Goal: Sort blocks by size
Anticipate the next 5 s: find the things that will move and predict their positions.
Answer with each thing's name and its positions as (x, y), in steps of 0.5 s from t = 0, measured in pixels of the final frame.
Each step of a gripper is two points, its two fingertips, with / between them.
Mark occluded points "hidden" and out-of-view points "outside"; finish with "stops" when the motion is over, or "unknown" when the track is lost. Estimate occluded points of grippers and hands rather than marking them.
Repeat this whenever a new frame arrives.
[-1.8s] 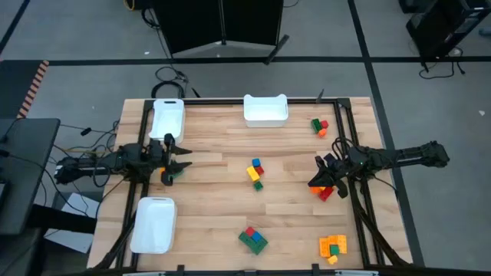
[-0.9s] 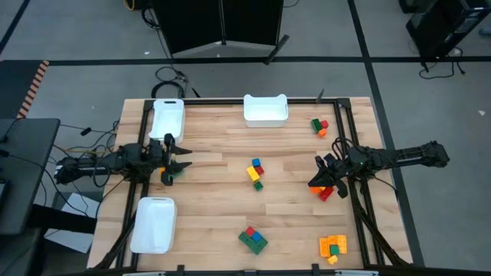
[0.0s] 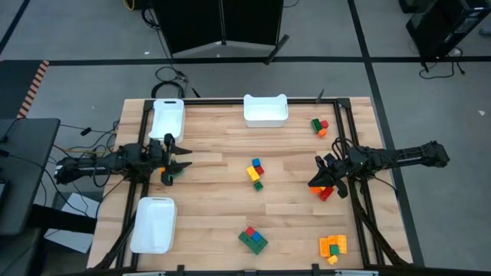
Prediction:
robot's left gripper: (193, 153)/(192, 163) (192, 152)/(191, 162) (188, 138)/(191, 147) (186, 132)/(190, 141) (194, 139)/(197, 148) (194, 139)/(198, 146) (191, 138)/(199, 149) (193, 135)/(203, 148) (190, 140)/(200, 152) (176, 156)/(189, 165) (168, 158)/(182, 166)

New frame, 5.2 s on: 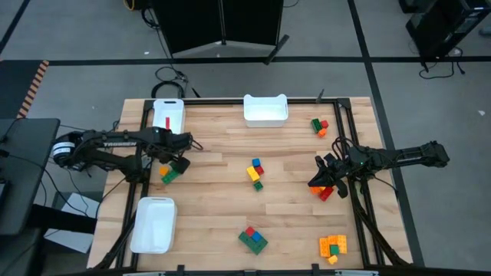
green rectangular block: (177, 167) (177, 166) (192, 164) (200, 163) hidden hidden hidden hidden hidden hidden hidden
robot's left gripper: (165, 158)/(178, 167) (165, 157)/(177, 166) (192, 143)/(203, 153) (201, 146)/(197, 161) (201, 152)/(195, 167) (202, 155)/(197, 167) (200, 160)/(198, 166) (207, 155)/(207, 162) (226, 140)/(229, 146) (251, 106)/(254, 112) (261, 99)/(265, 105)

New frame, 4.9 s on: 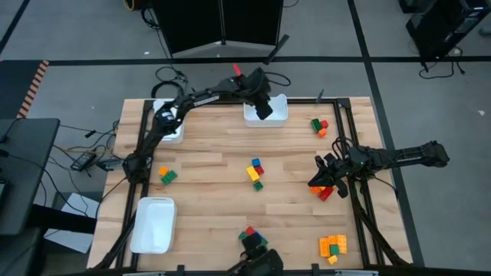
robot's left gripper: (262, 100)/(265, 105) (262, 96)/(267, 103) (260, 93)/(265, 101) (254, 103)/(259, 112) (237, 132)/(243, 141) (222, 156)/(226, 165) (227, 156)/(230, 166) (225, 170)/(227, 180) (223, 172)/(224, 182) (220, 172)/(220, 183) (215, 176)/(214, 187)
robot's right gripper: (309, 186)/(308, 185) (309, 186)/(308, 185) (309, 186)/(308, 185) (309, 186)/(308, 185) (309, 186)/(308, 185) (308, 184)/(308, 183) (309, 181)/(309, 180) (305, 173)/(305, 173) (287, 159)/(287, 159) (266, 153)/(266, 153) (255, 156)/(257, 153)

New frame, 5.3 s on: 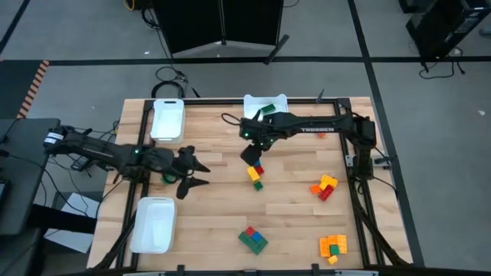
small blue block: (256, 163) (257, 163) (258, 163) (259, 163) hidden hidden (190, 112) (179, 121) (180, 126) (194, 132) (211, 139)
robot's left gripper: (210, 171)/(209, 181) (204, 168)/(204, 179) (197, 167)/(197, 178) (187, 157)/(187, 168) (191, 164)/(190, 175) (193, 167)/(192, 176) (193, 166)/(192, 175) (193, 166)/(193, 175) (193, 168)/(192, 177) (193, 167)/(192, 176) (193, 162)/(193, 171)
robot's right gripper: (252, 154)/(257, 147) (252, 158)/(261, 153) (253, 162)/(262, 158) (254, 163)/(260, 161) (239, 151)/(244, 148) (204, 116)/(209, 112) (184, 114)/(187, 109) (174, 120)/(176, 115) (176, 126)/(178, 121) (187, 127)/(189, 122) (216, 136)/(217, 130)

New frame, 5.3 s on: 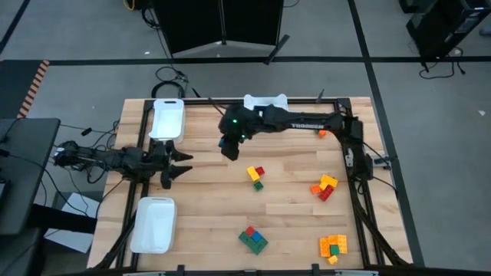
small blue block: (222, 143) (224, 150) (225, 156) (224, 155) (224, 145) (225, 146) (224, 146) (222, 144) (211, 139) (201, 133) hidden
robot's left gripper: (193, 158)/(193, 167) (194, 152)/(195, 163) (207, 155)/(208, 166) (218, 142)/(222, 154) (218, 142)/(222, 154) (227, 139)/(230, 150) (227, 140)/(230, 147) (226, 138)/(229, 145) (220, 135)/(223, 142) (201, 129)/(205, 134) (174, 113)/(180, 114)
robot's right gripper: (219, 147)/(221, 141) (219, 149)/(221, 144) (222, 154)/(224, 152) (219, 153)/(221, 150) (220, 142)/(221, 139) (220, 143)/(222, 141) (221, 143)/(222, 140) (221, 142)/(222, 139) (228, 146)/(231, 142) (262, 145)/(268, 139) (283, 150)/(288, 143)

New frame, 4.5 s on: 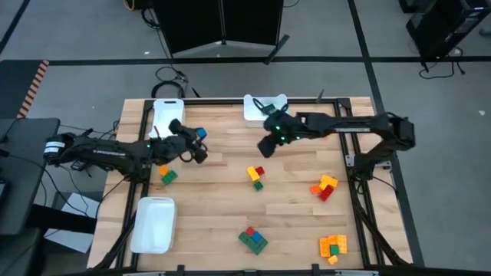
small blue block: (201, 133) hidden hidden hidden (176, 119) (176, 119) (176, 119) (176, 119) hidden hidden (176, 119)
robot's left gripper: (201, 129)/(205, 134) (174, 113)/(180, 114) (170, 113)/(176, 113) (173, 116)/(179, 115) (173, 118)/(180, 117) (171, 117)/(180, 115) (170, 103)/(180, 103) (189, 102)/(197, 107) (203, 122)/(209, 130) (198, 146)/(202, 155) (203, 161)/(201, 171)
robot's right gripper: (262, 145)/(268, 139) (283, 150)/(288, 143) (286, 165)/(292, 160) (275, 167)/(281, 161) (274, 168)/(279, 162) (274, 168)/(279, 162) (271, 164)/(276, 158) (271, 158)/(276, 153) (280, 160)/(285, 155) (281, 162)/(287, 158) (285, 165)/(292, 162)

